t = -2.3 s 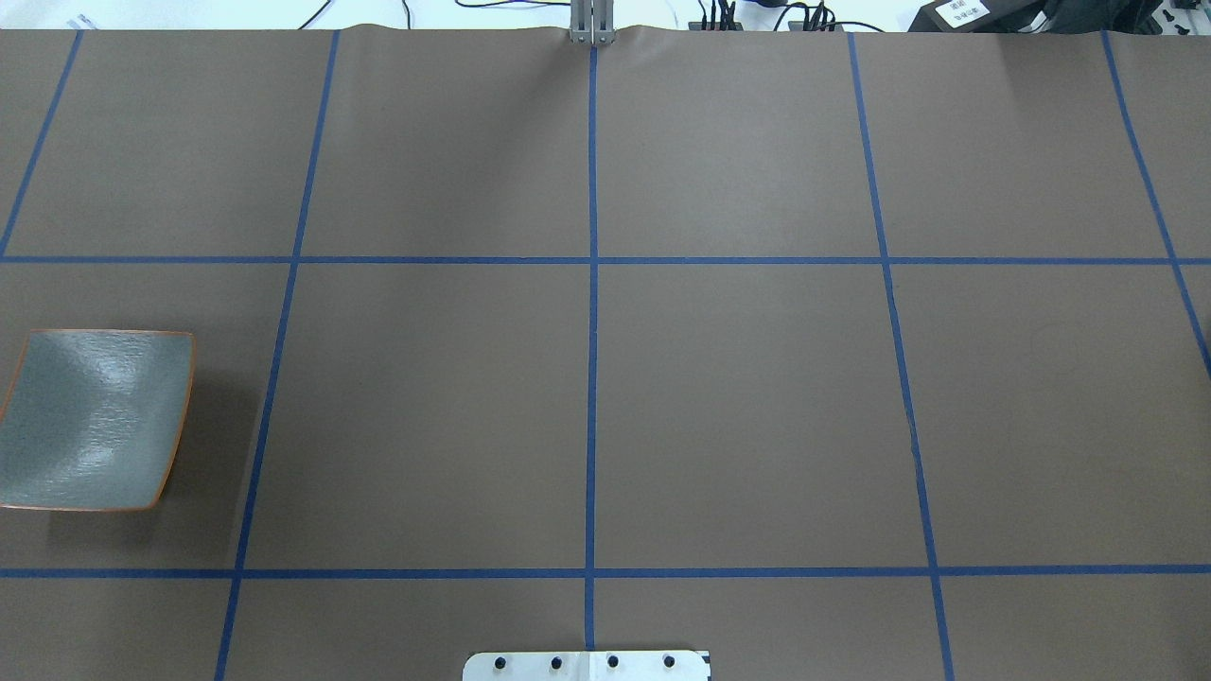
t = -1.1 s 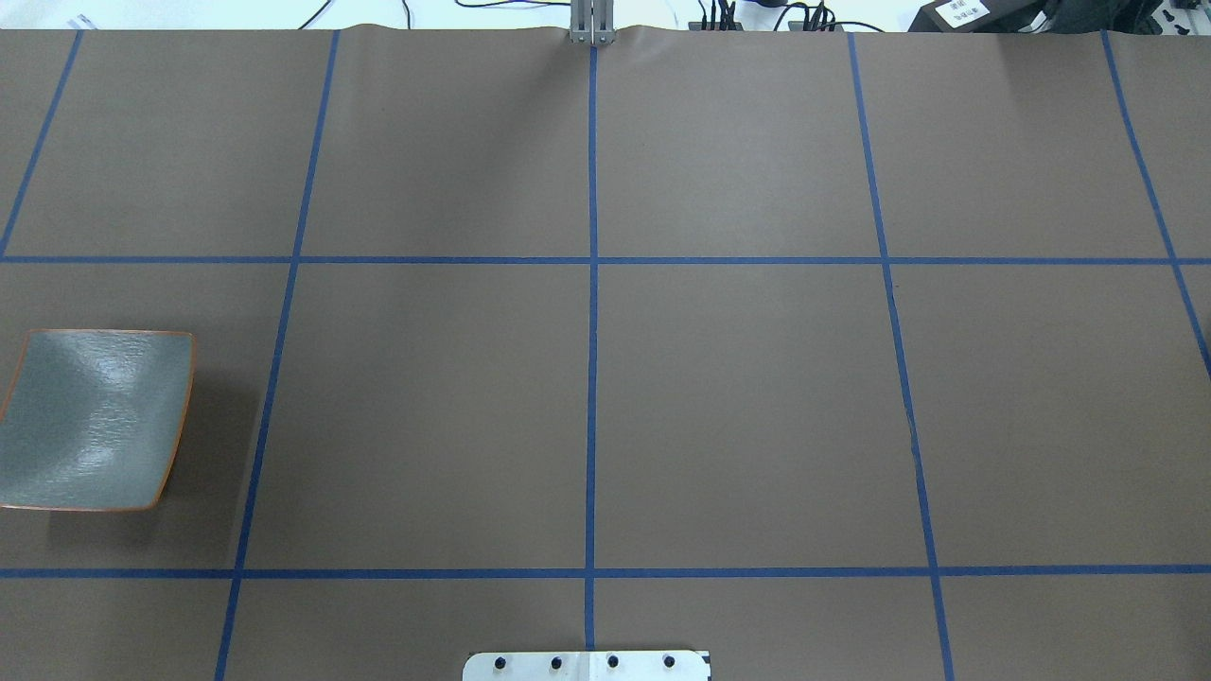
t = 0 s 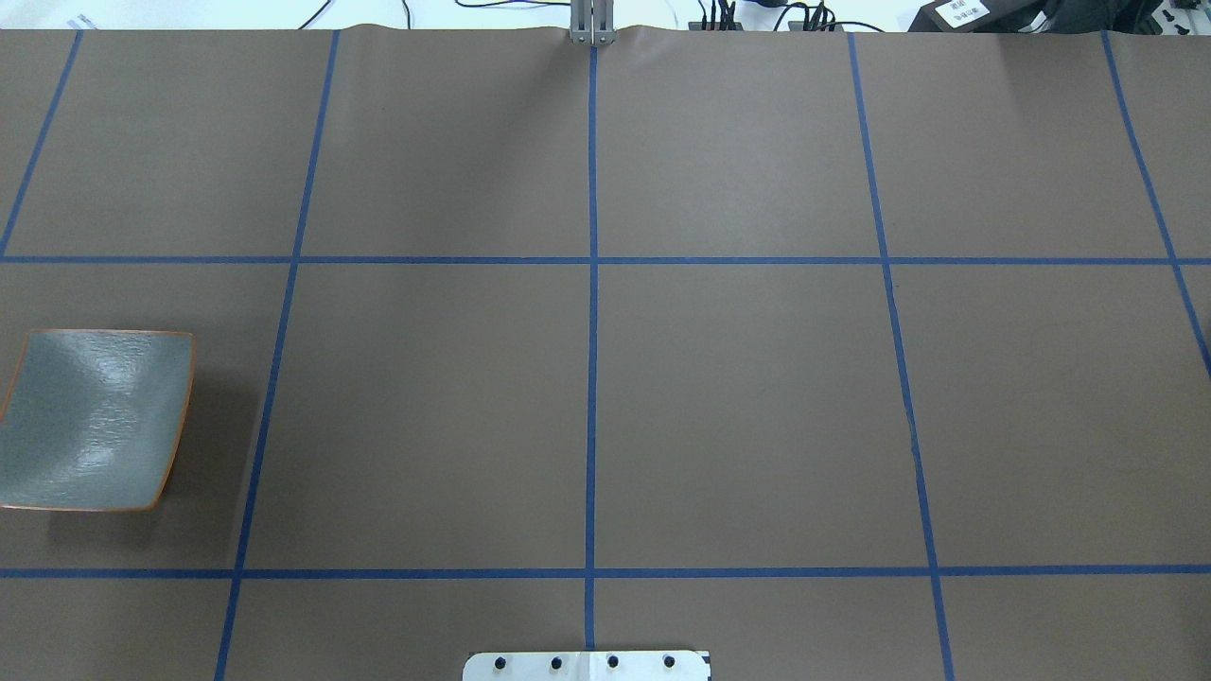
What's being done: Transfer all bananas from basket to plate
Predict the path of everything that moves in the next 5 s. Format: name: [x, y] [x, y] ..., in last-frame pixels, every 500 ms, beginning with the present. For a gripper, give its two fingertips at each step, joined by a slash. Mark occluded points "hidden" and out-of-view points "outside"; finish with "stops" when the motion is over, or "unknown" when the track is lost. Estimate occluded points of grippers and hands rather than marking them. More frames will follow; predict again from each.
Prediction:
yellow banana: hidden hidden hidden hidden hidden hidden hidden [1189, 150] [1045, 151] [854, 165] [705, 193]
robot's left gripper: outside outside outside outside outside outside outside outside outside/[72, 157] [168, 172]/[245, 133] [301, 192]/[372, 130]
robot's right gripper: outside outside outside outside outside outside outside outside [1075, 174]/[1094, 186] [874, 187]/[896, 199] [728, 230]/[753, 236]

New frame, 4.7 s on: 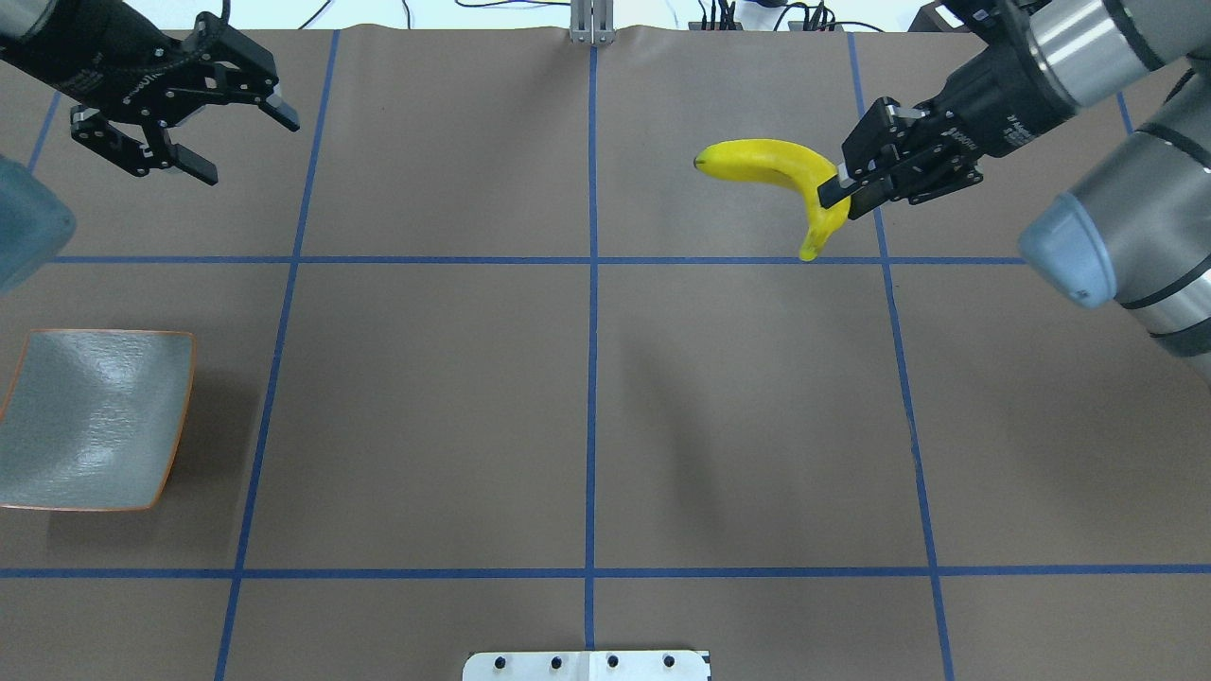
yellow banana: [789, 176] [652, 203] [575, 223] [553, 222] [539, 226] [534, 223] [533, 219] [514, 231] [429, 274] [211, 347] [79, 406]
robot's left gripper: [219, 176]/[294, 128] [347, 205]/[417, 137] [433, 199]/[495, 125] [458, 196]/[517, 121] [471, 203]/[526, 131] [481, 204]/[527, 143] [497, 192]/[519, 163] [493, 193]/[516, 164] [399, 232]/[423, 205] [200, 289]/[226, 270] [67, 347]/[98, 335]
robot's right gripper: [820, 203]/[843, 213] [674, 241]/[700, 248] [585, 272]/[614, 279] [570, 274]/[599, 281] [550, 283]/[581, 289] [545, 281]/[575, 288] [540, 279]/[571, 287] [533, 267]/[599, 285] [620, 250]/[690, 273] [764, 226]/[827, 253] [896, 210]/[960, 232]

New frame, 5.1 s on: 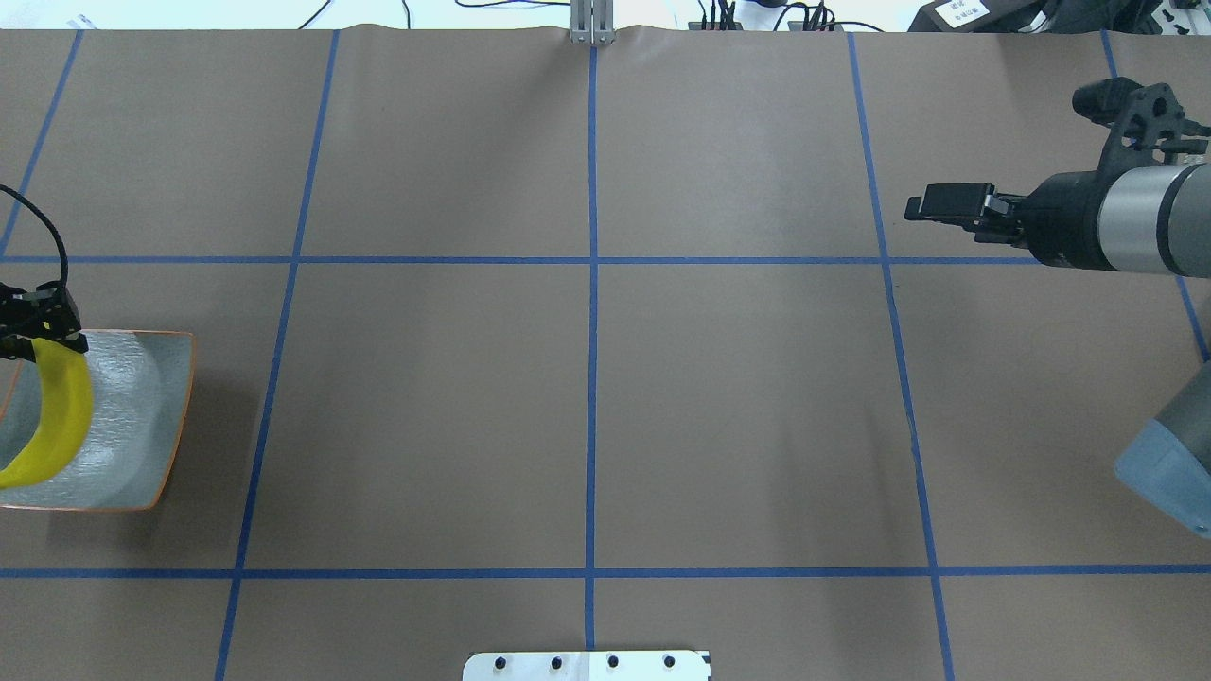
yellow banana: [53, 418] [39, 425] [57, 419] [79, 411] stops
robot's left gripper: [53, 356]/[84, 345] [33, 369]/[65, 358] [18, 374]/[63, 359] [6, 368]/[88, 339] [38, 298]/[121, 259] [48, 274]/[132, 231] [52, 269]/[136, 225] stops
robot's right gripper: [912, 211]/[976, 232] [993, 215]/[1059, 231] [1034, 204]/[1100, 222] [1143, 217]/[1209, 228] outside outside outside outside outside outside outside

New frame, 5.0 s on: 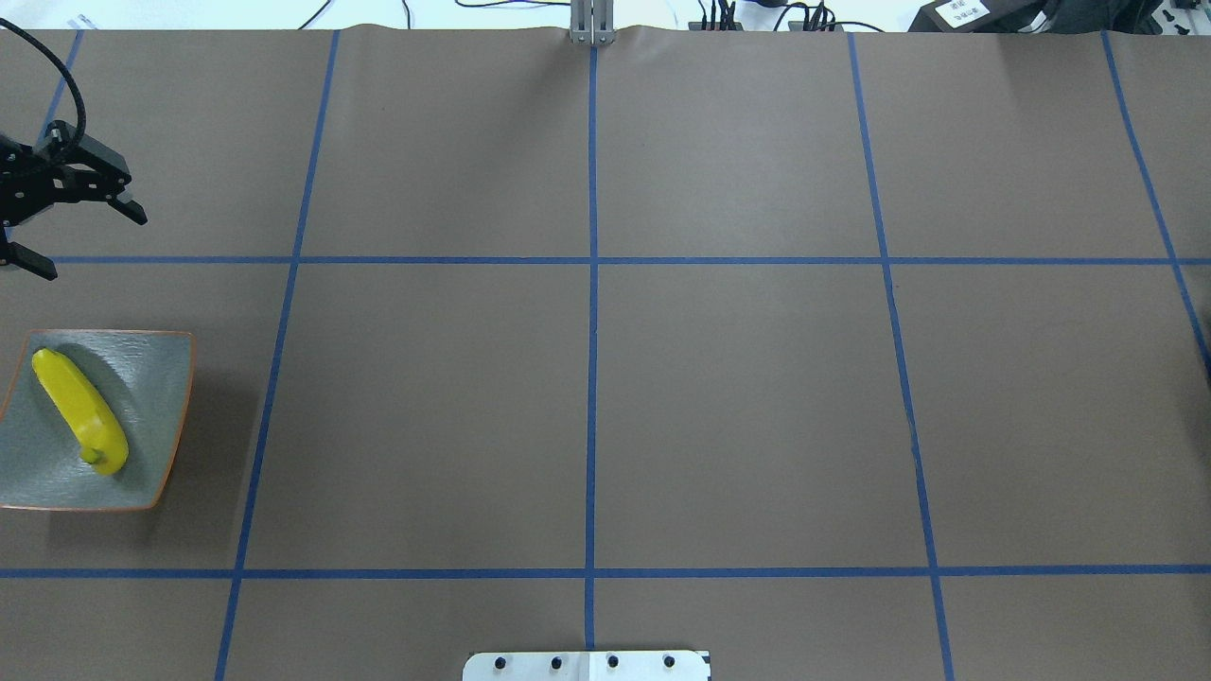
yellow banana: hidden hidden hidden [1152, 170] [900, 165] [731, 195] [630, 208] [600, 200] [594, 197] [589, 195] [582, 199]
robot's left gripper: [57, 270]/[140, 220] [66, 265]/[147, 211] [107, 236]/[185, 179] [244, 201]/[312, 136] [383, 192]/[440, 116] [481, 182]/[531, 99] [532, 190]/[582, 107] [541, 192]/[592, 109] [542, 186]/[591, 103] [555, 170]/[590, 111] [565, 168]/[589, 127]
robot's right gripper: outside outside outside [1174, 218]/[1202, 218] [916, 206]/[945, 215] [724, 250]/[757, 265] [630, 262]/[665, 278] [604, 249]/[639, 269] [587, 239]/[621, 264] [584, 238]/[617, 265] [576, 231]/[618, 265]

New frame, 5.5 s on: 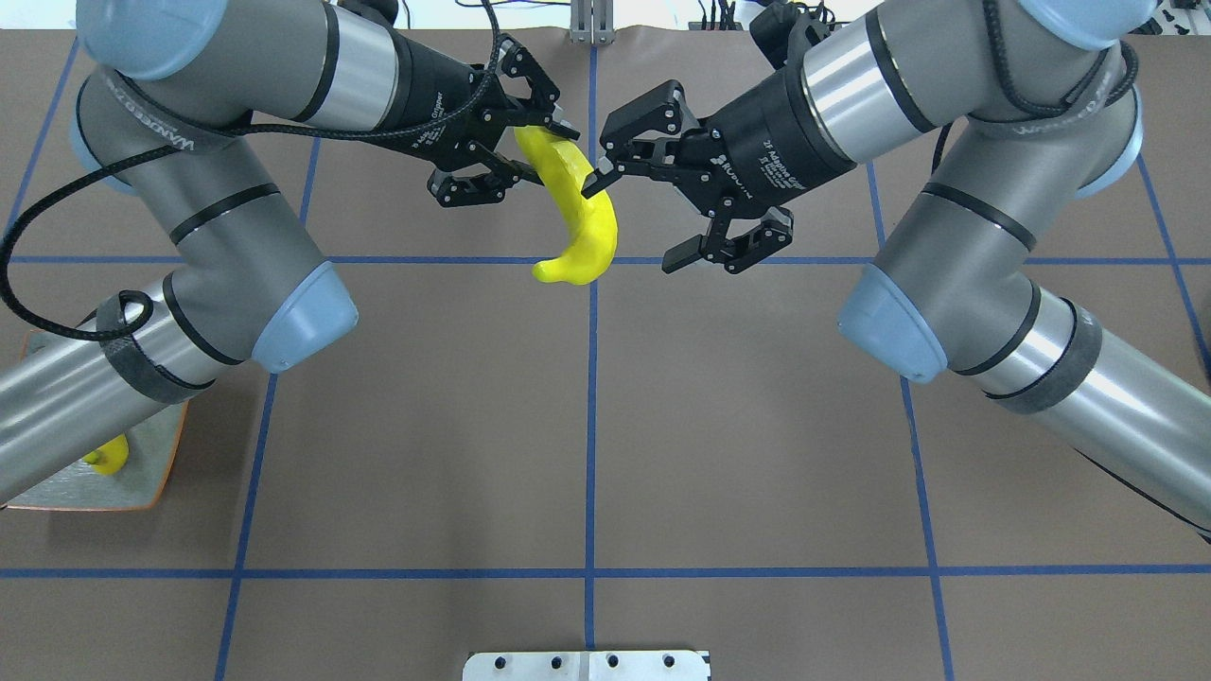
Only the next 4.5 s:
yellow banana: [575, 204] [394, 211] [232, 267] [145, 334] [132, 357] [122, 377] [112, 398] stops
robot's left gripper: [546, 175]/[569, 135] [375, 190]/[392, 153] [201, 245]/[222, 215] [110, 304]/[140, 280] [84, 327]/[117, 304] [91, 344]/[122, 320] [82, 371]/[113, 348] [53, 385]/[112, 350] [68, 368]/[141, 322] [72, 291]/[138, 234]
robot's right gripper: [592, 195]/[665, 262] [697, 198]/[756, 264] [791, 203]/[843, 256] [811, 208]/[862, 258] [816, 211]/[868, 260] [822, 216]/[874, 265] [823, 216]/[875, 265] [828, 210]/[879, 261] [908, 186]/[956, 238] [1157, 235]/outside

